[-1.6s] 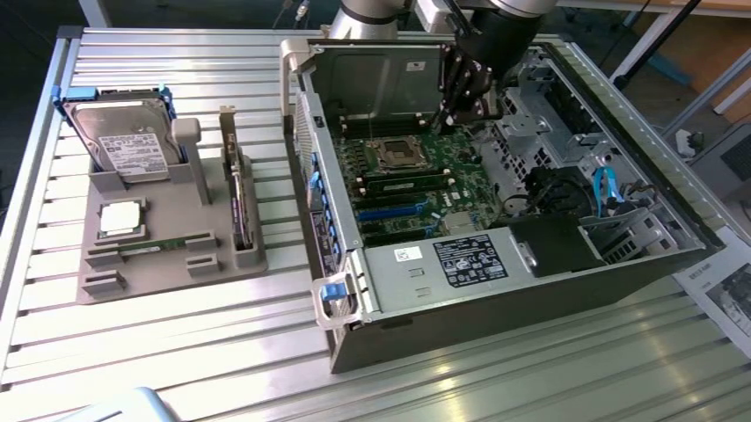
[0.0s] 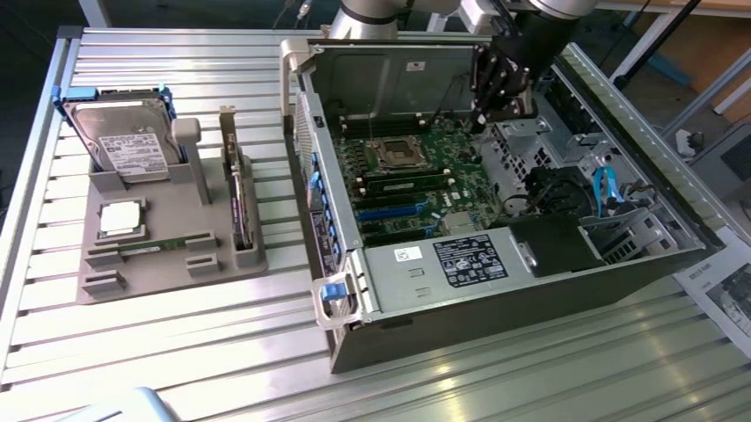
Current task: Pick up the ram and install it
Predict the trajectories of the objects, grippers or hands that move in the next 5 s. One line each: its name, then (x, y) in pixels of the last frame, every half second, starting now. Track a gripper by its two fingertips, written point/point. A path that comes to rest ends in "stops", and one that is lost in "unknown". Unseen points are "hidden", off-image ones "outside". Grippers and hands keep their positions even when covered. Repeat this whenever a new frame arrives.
black robot gripper: (473, 134)/(475, 131) (472, 136)/(475, 134) (472, 139)/(474, 136) (471, 141)/(473, 139) (468, 147)/(471, 144) (462, 156)/(465, 154) (459, 160)/(462, 158) (457, 165)/(459, 162) (454, 169)/(457, 166) stops

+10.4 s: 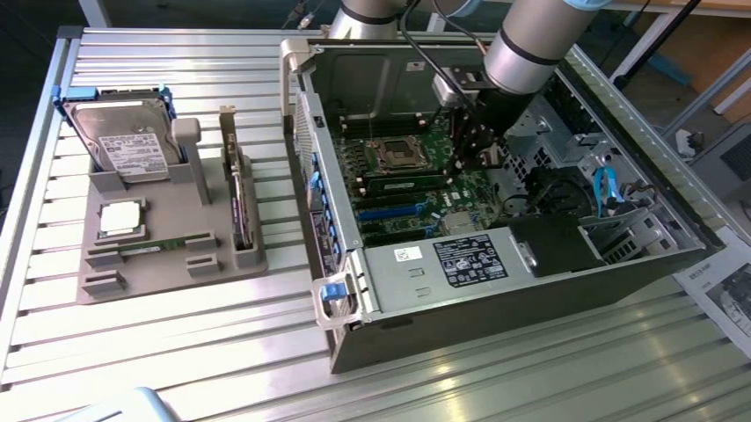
black robot gripper: (449, 175)/(452, 172) (451, 170)/(453, 168) (451, 168)/(453, 166) (449, 168)/(452, 165) (437, 169)/(439, 166) (423, 170)/(426, 168) (411, 171)/(413, 169) (406, 172)/(408, 169) stops

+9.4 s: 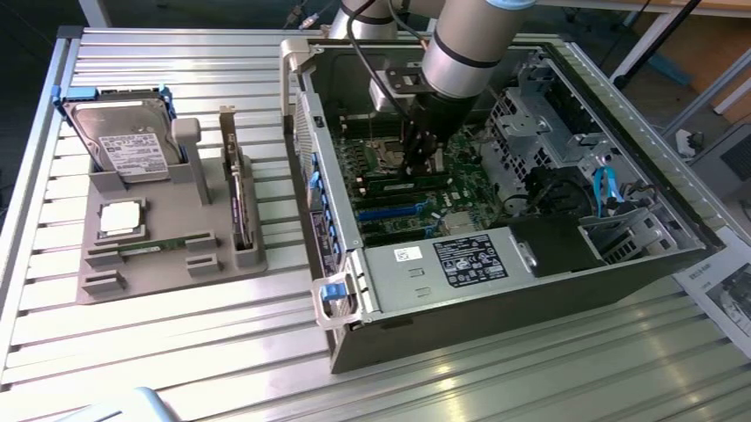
black robot gripper: (404, 179)/(406, 177) (403, 180)/(406, 177) (403, 180)/(405, 178) (402, 181)/(405, 178) (403, 180)/(405, 178) (403, 177)/(406, 175) (396, 178)/(399, 175) (386, 178)/(389, 176) (375, 179)/(378, 177) stops

